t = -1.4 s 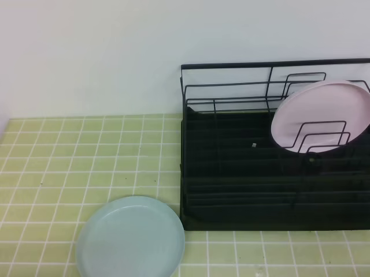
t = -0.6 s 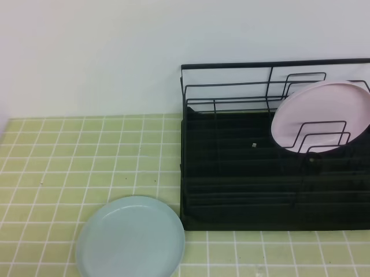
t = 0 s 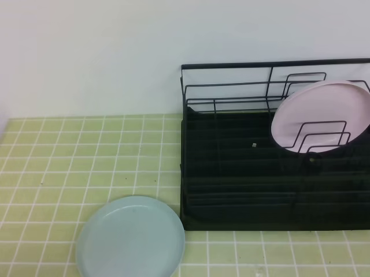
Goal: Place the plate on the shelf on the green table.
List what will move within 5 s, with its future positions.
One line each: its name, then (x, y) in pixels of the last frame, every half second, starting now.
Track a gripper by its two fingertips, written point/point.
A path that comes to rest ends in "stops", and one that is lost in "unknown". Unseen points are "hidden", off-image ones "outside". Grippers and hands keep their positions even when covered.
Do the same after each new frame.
light blue-green plate: (131, 240) (131, 240) (131, 240) (131, 240) (131, 240) (131, 240) (133, 241) (129, 229) (110, 157) (175, 155) (220, 169)
left gripper: outside outside (28, 225)/(32, 256) (44, 221)/(46, 250) (72, 214)/(70, 239) (91, 210)/(86, 234) (97, 213)/(91, 237) (92, 196)/(86, 216) (59, 136)/(57, 149) (105, 135)/(102, 143) (145, 152)/(140, 159)

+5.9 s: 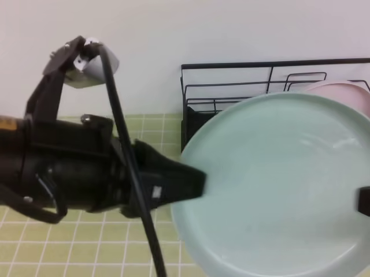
light blue-green plate: (283, 191) (328, 147) (364, 107) (345, 103) (330, 100) (325, 94) (326, 89) (329, 90) (328, 102) (323, 119) (323, 124)
left gripper: (205, 184)/(196, 192) (194, 181)/(175, 196) (179, 166)/(157, 188) (158, 176)/(144, 209) (149, 179)/(139, 217) (150, 179)/(139, 217) (150, 179)/(140, 217) (150, 180)/(139, 218) (150, 182)/(140, 219) (151, 184)/(140, 222) (152, 186)/(140, 223)
right gripper: (358, 200)/(362, 208) outside outside outside (364, 111)/(361, 106) (366, 106)/(363, 100) outside outside outside (364, 139)/(362, 132) (362, 140)/(363, 128)

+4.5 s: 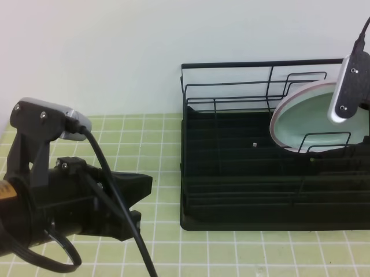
left gripper: (151, 184)/(140, 222) (152, 186)/(140, 223) (152, 188)/(140, 224) (150, 180)/(138, 225) (153, 179)/(141, 221) (155, 178)/(142, 219) (155, 178)/(142, 219) (155, 179)/(142, 220) (156, 181)/(142, 222) (159, 186)/(147, 223) (162, 190)/(154, 222)
right gripper: (364, 139)/(362, 132) (362, 140)/(363, 128) (358, 128)/(364, 107) outside outside outside outside outside outside outside outside

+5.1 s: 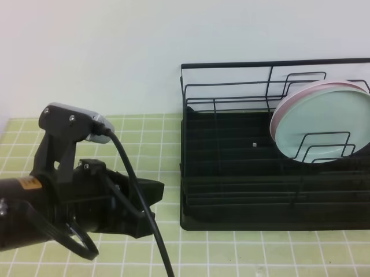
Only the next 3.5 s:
left gripper: (162, 190)/(154, 222) (144, 181)/(135, 216) (67, 148)/(60, 189) (41, 193)/(35, 225) (15, 239)/(10, 262) outside outside outside

